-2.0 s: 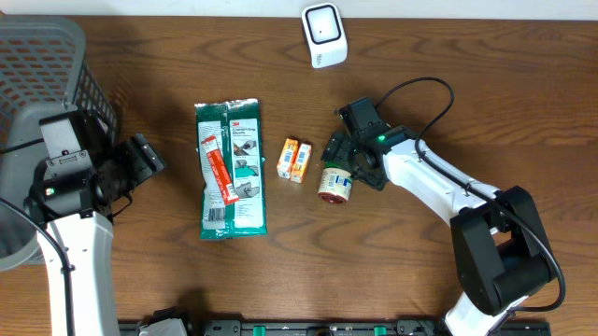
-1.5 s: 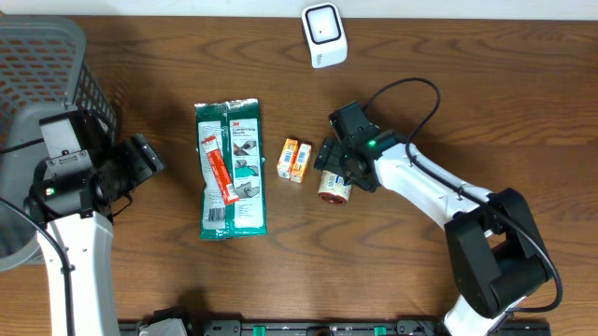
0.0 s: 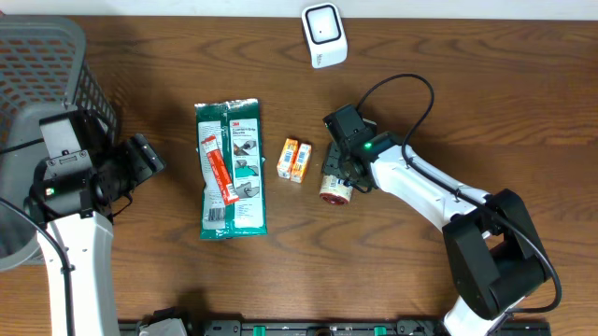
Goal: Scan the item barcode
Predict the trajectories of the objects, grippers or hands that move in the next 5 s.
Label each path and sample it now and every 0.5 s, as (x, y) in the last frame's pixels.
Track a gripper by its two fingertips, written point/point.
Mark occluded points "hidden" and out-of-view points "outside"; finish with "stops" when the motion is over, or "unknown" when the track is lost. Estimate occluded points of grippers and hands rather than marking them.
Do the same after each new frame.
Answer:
small white jar with green lid: (337, 184) (340, 180) (342, 176) (345, 171) (347, 168) (351, 168) (355, 167) (355, 163) stops
robot's right gripper: (329, 164)/(353, 172) (329, 162)/(352, 170) (330, 163)/(354, 169) (335, 158)/(361, 158) (336, 161)/(362, 159) (338, 165)/(364, 162) (347, 164)/(372, 157) (344, 158)/(370, 151) (343, 159)/(368, 151) (334, 162)/(377, 149) (335, 160)/(376, 153)

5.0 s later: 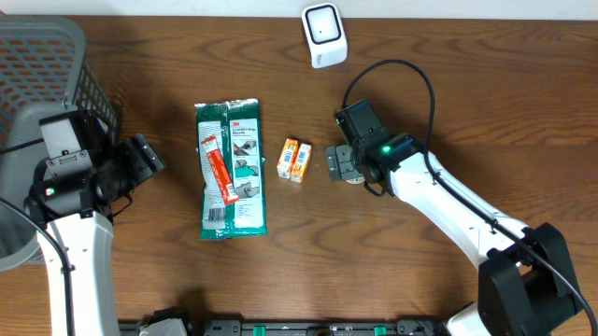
robot's right gripper: (335, 160)/(376, 153) (339, 161)/(372, 161) (341, 160)/(366, 158) (341, 163)/(366, 155) (335, 154)/(379, 143) (407, 88)/(466, 90) (392, 106)/(446, 111) (339, 128)/(386, 127) (333, 145)/(378, 143) (329, 146)/(376, 142) (334, 144)/(385, 137)

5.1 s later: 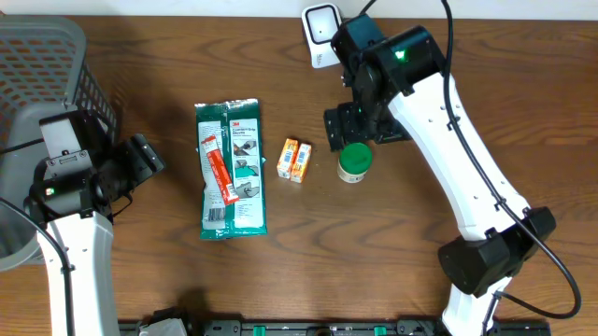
robot's right gripper: (337, 147)/(389, 139) (337, 158)/(384, 152) (340, 146)/(385, 145) (335, 155)/(376, 154) (335, 161)/(369, 158) (338, 168)/(369, 163) (338, 165)/(367, 161) (338, 165)/(366, 156) (338, 165)/(371, 158) (339, 164)/(366, 159) (335, 166)/(364, 160)

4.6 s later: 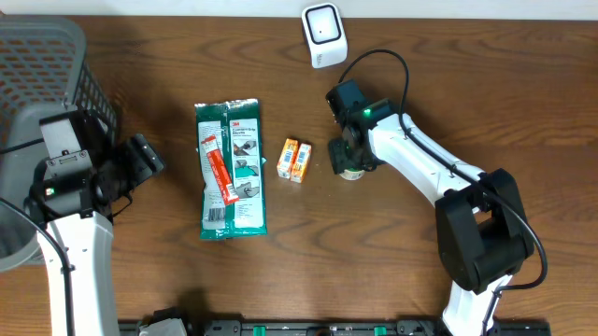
small white jar with green lid: (353, 160) (353, 160) (352, 159) (355, 140) (363, 65) hidden hidden hidden hidden hidden (445, 32)
robot's right gripper: (338, 164)/(366, 159) (335, 166)/(364, 161) (338, 167)/(361, 163) (338, 148)/(364, 144) (346, 73)/(379, 69) outside outside outside outside (330, 7)/(356, 2) (436, 37)/(469, 37)

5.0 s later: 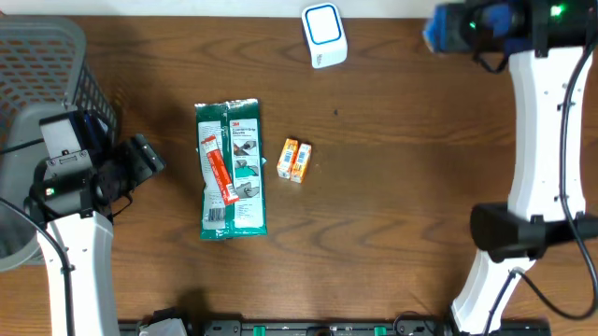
small white jar with green lid: (445, 32) (495, 107) (521, 148) (528, 155) (531, 157) stops
robot's right gripper: (436, 37)/(469, 37) (489, 105)/(516, 113) (509, 142)/(534, 155) (515, 142)/(555, 166) (522, 121)/(561, 147) (521, 105)/(558, 133) (521, 105)/(557, 133) (521, 105)/(557, 133) (521, 105)/(557, 133) (517, 102)/(551, 132) (461, 84)/(486, 115)

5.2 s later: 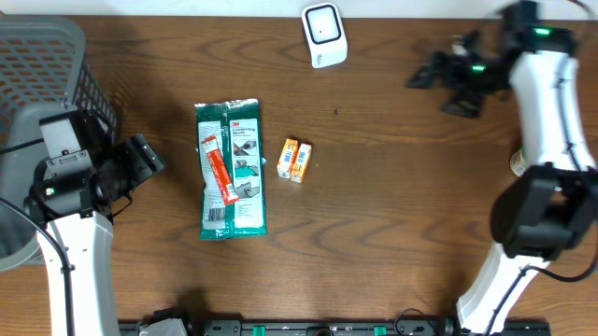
robot's left gripper: (117, 176)/(153, 151) (117, 176)/(153, 151) (117, 176)/(153, 151) (117, 176)/(153, 151) (117, 176)/(153, 151) (117, 171)/(153, 146) (189, 169)/(200, 164) (211, 183)/(230, 177) (214, 193)/(232, 188) (213, 186)/(229, 181) (206, 177)/(218, 172)
robot's right gripper: (404, 85)/(435, 107) (349, 126)/(383, 134) (405, 153)/(450, 159) (419, 185)/(470, 198) stops

